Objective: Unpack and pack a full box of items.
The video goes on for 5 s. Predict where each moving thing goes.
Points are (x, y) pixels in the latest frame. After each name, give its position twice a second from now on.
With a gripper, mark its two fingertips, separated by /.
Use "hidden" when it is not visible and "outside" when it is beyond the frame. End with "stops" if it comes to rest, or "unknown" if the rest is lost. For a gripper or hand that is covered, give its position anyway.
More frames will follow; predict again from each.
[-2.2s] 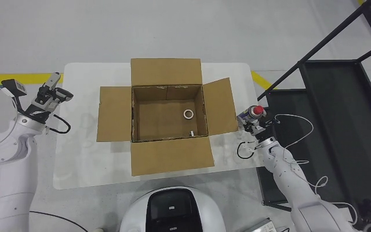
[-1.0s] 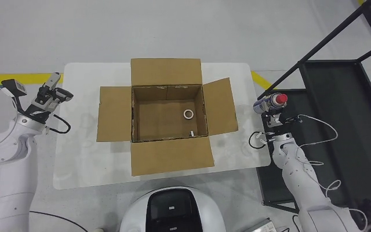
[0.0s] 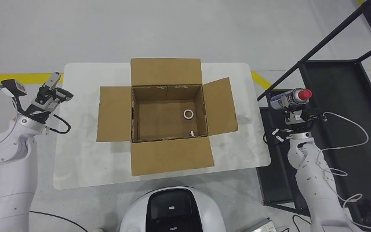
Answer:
blue spray can with red cap: (290, 99) (267, 93) (236, 98) (201, 109) (172, 120) (162, 128) (161, 132) (161, 133) (162, 134) (166, 135) (166, 135)
robot's left gripper: (69, 88)/(56, 74) (69, 88)/(56, 74) (69, 88)/(56, 74) (69, 88)/(56, 74) (69, 88)/(56, 74) (71, 90)/(62, 75) (75, 92)/(70, 80) (90, 98)/(94, 91) (102, 96)/(98, 87) (120, 90)/(110, 83) (139, 94)/(133, 87)
robot's right gripper: (282, 95)/(297, 93) (258, 95)/(272, 87) (210, 111)/(222, 94) (179, 122)/(186, 106) (167, 131)/(178, 100) (175, 145)/(181, 110) (189, 151)/(194, 117) (202, 143)/(206, 111) (242, 120)/(246, 101) (247, 112)/(251, 105) (223, 125)/(218, 112)

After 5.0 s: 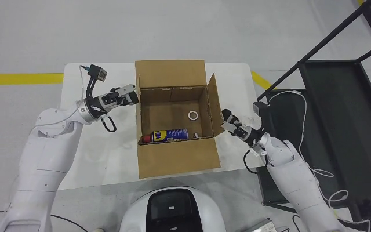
robot's left gripper: (139, 94)/(133, 87) (146, 105)/(148, 100) (146, 102)/(152, 101) (116, 74)/(115, 67) (114, 75)/(115, 68) (120, 72)/(125, 67) (128, 69)/(136, 63) (134, 68)/(141, 60) (138, 68)/(140, 58) (132, 68)/(131, 61) (127, 70)/(121, 67)
robot's right gripper: (223, 125)/(218, 112) (197, 136)/(198, 122) (195, 134)/(200, 119) (217, 145)/(218, 132) (218, 153)/(219, 141) (212, 168)/(212, 156) (210, 178)/(205, 163) (215, 170)/(204, 153) (220, 156)/(207, 140) (204, 131)/(204, 120) (198, 121)/(203, 110)

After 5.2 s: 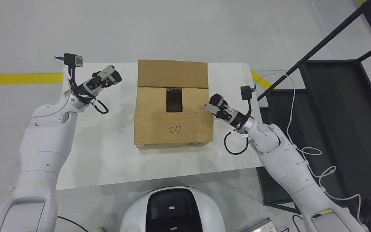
cardboard box: (173, 113) (173, 113) (163, 117) (161, 119) (159, 120) (159, 120) (159, 120) (160, 122) stops
strip of clear tape: (232, 118) (232, 118) (225, 120) (223, 121) stops
robot's left gripper: (120, 71)/(112, 68) (115, 77)/(106, 75) (106, 79)/(101, 75) (79, 79)/(80, 70) (97, 73)/(101, 65) (114, 72)/(122, 62) (125, 74)/(126, 64) (128, 75)/(116, 65) (134, 105)/(118, 93) (138, 114)/(126, 99) (136, 117)/(126, 99)
robot's right gripper: (205, 107)/(210, 97) (201, 100)/(211, 95) (191, 106)/(199, 99) (197, 103)/(203, 92) (221, 116)/(219, 98) (234, 122)/(230, 103) (237, 124)/(231, 104) (231, 138)/(225, 113) (224, 145)/(220, 120) stops

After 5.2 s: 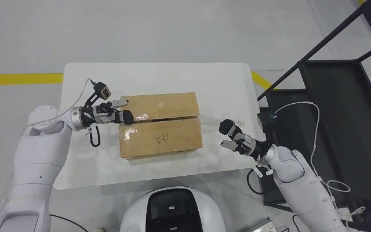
strip of clear tape: (221, 122) (221, 122) (221, 122) (221, 122) (221, 122) (221, 121) (221, 120) (221, 119) (220, 116) (218, 114) (208, 112)
robot's left gripper: (133, 118)/(126, 101) (133, 120)/(134, 105) (133, 116)/(133, 100) (134, 116)/(134, 100) (136, 118)/(130, 103) (132, 123)/(135, 106) stops
robot's right gripper: (223, 146)/(219, 123) (216, 150)/(215, 129) (203, 148)/(206, 138) (203, 139)/(204, 136) (204, 140)/(205, 135) (207, 136)/(208, 133) (205, 129)/(206, 131) (212, 117)/(209, 125) (220, 111)/(213, 120) (223, 106)/(221, 108) (221, 100)/(221, 100)

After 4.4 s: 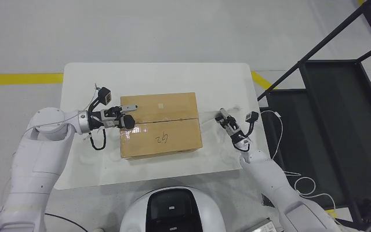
strip of clear tape: (220, 114) (210, 113) (200, 111) (190, 113) (183, 115) (179, 116) (176, 117) (170, 118) (165, 119) (159, 119) (158, 119)
robot's left gripper: (133, 123)/(136, 106) (133, 123)/(136, 106) (134, 123)/(137, 106) (132, 123)/(135, 106) (120, 111)/(111, 95) (114, 114)/(102, 99) (112, 116)/(100, 101) (105, 116)/(91, 102) (94, 115)/(78, 100) (84, 116)/(66, 101) (83, 116)/(66, 101)
robot's right gripper: (222, 107)/(218, 111) (224, 100)/(224, 100) (198, 108)/(198, 108) (176, 119)/(176, 119) (168, 122)/(168, 122) (164, 119)/(164, 119) (157, 124)/(167, 113) (141, 133)/(154, 119) (128, 132)/(142, 117) (113, 134)/(130, 119) (106, 135)/(121, 117)

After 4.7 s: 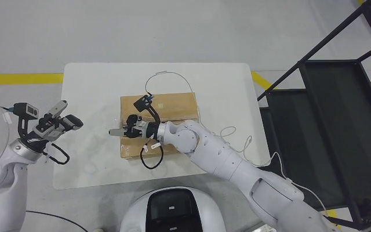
robot's left gripper: (81, 117)/(63, 102) (84, 115)/(68, 100) (89, 111)/(75, 95) (94, 110)/(81, 94) (79, 107)/(62, 89) (79, 107)/(62, 89) (79, 107)/(62, 89) (65, 104)/(44, 85) stops
robot's right gripper: (110, 134)/(127, 118) (112, 133)/(125, 115) (142, 132)/(147, 117) (142, 132)/(147, 117) (133, 113)/(147, 119) (118, 110)/(136, 117) (101, 112)/(122, 120) (124, 105)/(139, 117) (151, 100)/(161, 114) (147, 105)/(158, 119) (149, 102)/(159, 117)

